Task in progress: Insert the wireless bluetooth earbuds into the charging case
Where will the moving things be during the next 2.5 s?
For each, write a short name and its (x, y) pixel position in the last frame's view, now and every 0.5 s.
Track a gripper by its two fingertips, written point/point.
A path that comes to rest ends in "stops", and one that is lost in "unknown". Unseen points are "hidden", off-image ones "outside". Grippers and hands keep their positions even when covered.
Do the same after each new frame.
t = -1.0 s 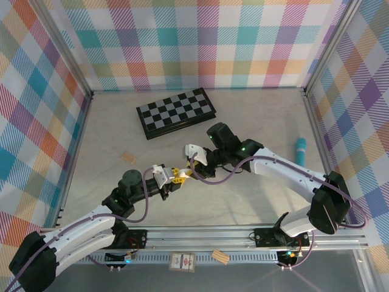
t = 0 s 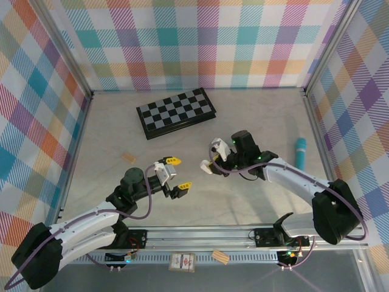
white earbud charging case: (206, 167) (209, 168) (211, 170) stops
robot's left gripper: (181, 163)/(191, 182) (187, 166)/(195, 188) (171, 155)/(186, 174) (126, 154)/(148, 158) (125, 147)/(145, 147) (125, 142)/(145, 141)
robot's right gripper: (209, 166)/(210, 163) (213, 171)/(216, 170) (213, 161)/(228, 155) (251, 147)/(272, 145) (257, 140)/(277, 140) (256, 141)/(276, 140)

